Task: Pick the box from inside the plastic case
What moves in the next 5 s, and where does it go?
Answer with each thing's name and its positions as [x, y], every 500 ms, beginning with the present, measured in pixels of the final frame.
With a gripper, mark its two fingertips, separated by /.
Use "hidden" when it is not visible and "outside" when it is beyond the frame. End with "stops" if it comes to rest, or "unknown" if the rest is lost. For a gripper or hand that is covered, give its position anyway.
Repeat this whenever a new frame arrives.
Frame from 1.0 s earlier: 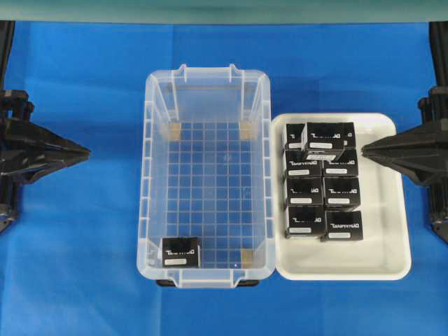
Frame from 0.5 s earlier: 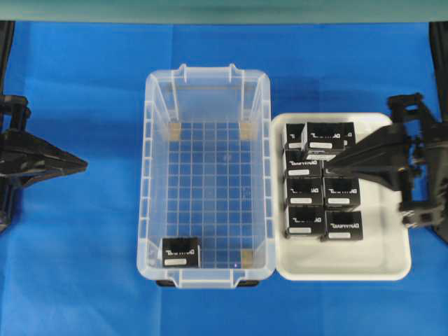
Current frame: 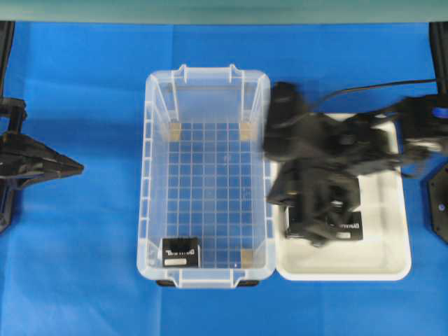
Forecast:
small black box with white label: [181, 253] [181, 253] [181, 253] [181, 253] [181, 253] [184, 255] [185, 246] [186, 235] [184, 237] [188, 219] [224, 177]
robot's right gripper: [272, 201]/[272, 201] [212, 214]/[212, 211] [194, 233]/[195, 194] [181, 267]/[181, 223] [173, 270]/[174, 227] [184, 274]/[182, 232] [182, 248]/[183, 207] [181, 264]/[179, 221] [181, 261]/[179, 218] [184, 236]/[181, 205] [193, 198]/[188, 162]

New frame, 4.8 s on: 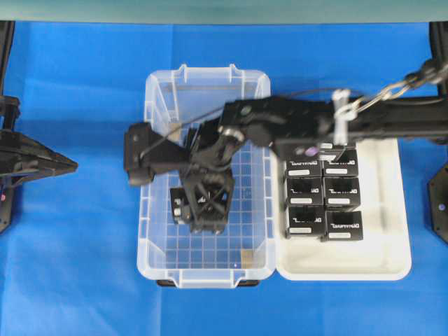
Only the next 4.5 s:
small black box with white label: [192, 204] [262, 145] [304, 171] [328, 182] [328, 178] [328, 182] stops
robot's right gripper: [186, 223]/[183, 191] [261, 167]/[255, 128] [316, 189]/[315, 157] [321, 196]/[320, 165] [322, 195]/[322, 165] [321, 204]/[321, 164] [316, 186]/[316, 141] [354, 167]/[355, 116] [402, 169]/[401, 115] [417, 168]/[415, 113]

